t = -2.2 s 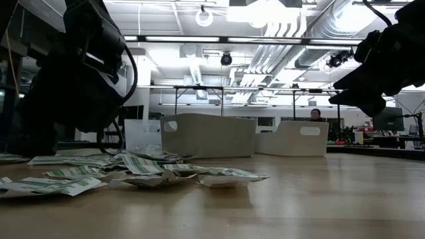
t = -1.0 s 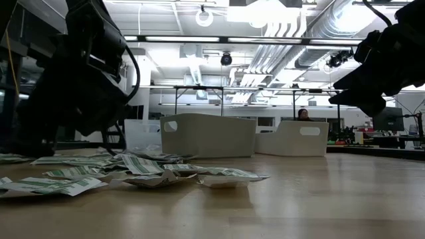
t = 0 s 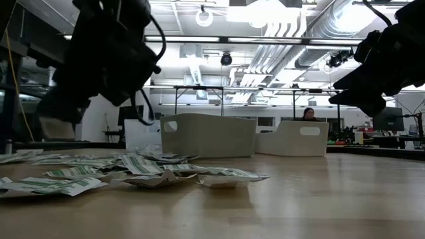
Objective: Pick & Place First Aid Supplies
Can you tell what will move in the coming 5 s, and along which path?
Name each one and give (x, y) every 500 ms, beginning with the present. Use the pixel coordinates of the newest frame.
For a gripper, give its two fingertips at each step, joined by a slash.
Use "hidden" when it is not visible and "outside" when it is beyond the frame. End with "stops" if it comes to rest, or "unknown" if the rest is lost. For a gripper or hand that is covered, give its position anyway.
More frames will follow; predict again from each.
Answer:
green and white packet: (57, 128) (98, 109) (145, 92) (192, 95) (206, 107) (207, 115) hidden hidden hidden hidden hidden
robot's left gripper: (68, 106)/(68, 106) (103, 87)/(103, 87) (148, 70)/(148, 70) (194, 77)/(194, 77) (209, 85)/(209, 85) (201, 105)/(201, 105) (203, 107)/(197, 109) (177, 85)/(171, 86) (116, 67)/(110, 63) (42, 82)/(33, 77) (13, 90)/(6, 88)

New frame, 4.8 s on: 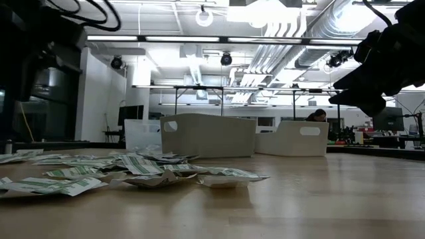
green and white packet: (12, 158) (12, 158) (12, 158) (15, 157) (20, 154) (19, 153) (7, 155) (2, 154) (23, 114) (114, 79) (193, 72)
robot's left gripper: (29, 85)/(22, 82) outside outside outside outside outside outside outside outside (126, 60)/(126, 60) (198, 52)/(197, 53)

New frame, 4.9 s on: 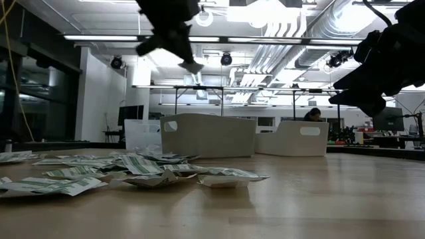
green and white packet: (191, 67) (200, 90) (206, 104) hidden hidden hidden hidden hidden hidden hidden hidden
robot's left gripper: (192, 51)/(192, 51) (206, 74)/(206, 74) (206, 99)/(205, 99) (206, 107)/(206, 107) (206, 107)/(206, 107) (205, 107)/(205, 108) (206, 103)/(201, 107) (190, 74)/(187, 78) (147, 83)/(142, 82) (128, 111)/(122, 110) (127, 128)/(118, 129)

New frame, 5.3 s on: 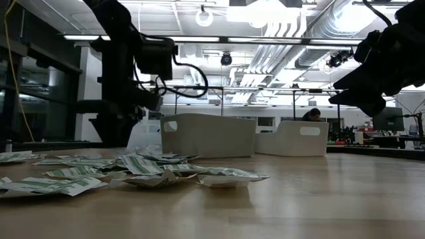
green and white packet: (116, 155) (115, 153) (112, 143) (110, 133) (158, 93) (187, 82) (193, 89) (199, 100) (205, 107) (207, 110) hidden
robot's left gripper: (124, 141)/(117, 143) (117, 153)/(111, 154) (113, 154)/(111, 154) (102, 135)/(102, 135) (155, 87)/(155, 87) (187, 73)/(187, 73) (188, 77)/(188, 77) (195, 96)/(195, 96) (203, 100)/(203, 100) (204, 102)/(204, 102) (204, 103)/(203, 104)

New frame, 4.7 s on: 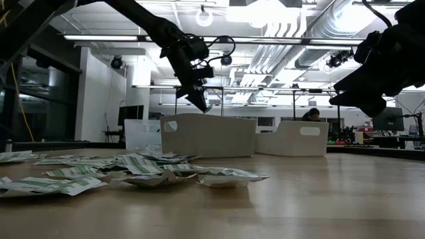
green and white packet: (77, 157) (77, 157) (77, 157) (77, 157) (77, 157) (77, 157) (77, 157) (77, 157) (77, 157) (82, 153) (91, 142)
robot's left gripper: (205, 102)/(205, 102) (203, 103)/(201, 105) (175, 104)/(172, 102) (162, 89)/(157, 87) (148, 65)/(141, 64) (84, 92)/(77, 88) (77, 122)/(71, 122) (86, 135)/(80, 135) (78, 149)/(71, 150) (66, 155)/(62, 155) (69, 145)/(69, 145)

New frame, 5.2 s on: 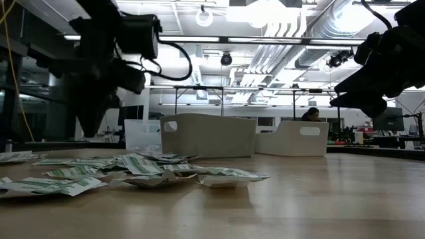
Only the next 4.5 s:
green and white packet: (95, 138) (171, 77) (195, 85) (209, 102) (215, 112) (214, 115) hidden hidden hidden hidden
robot's left gripper: (92, 125)/(92, 125) (166, 71)/(166, 71) (188, 79)/(188, 79) (204, 95)/(204, 95) (210, 107)/(210, 107) (205, 109)/(205, 110) (186, 116)/(185, 116) (185, 100)/(184, 100) (173, 67)/(170, 66) (157, 70)/(153, 69)

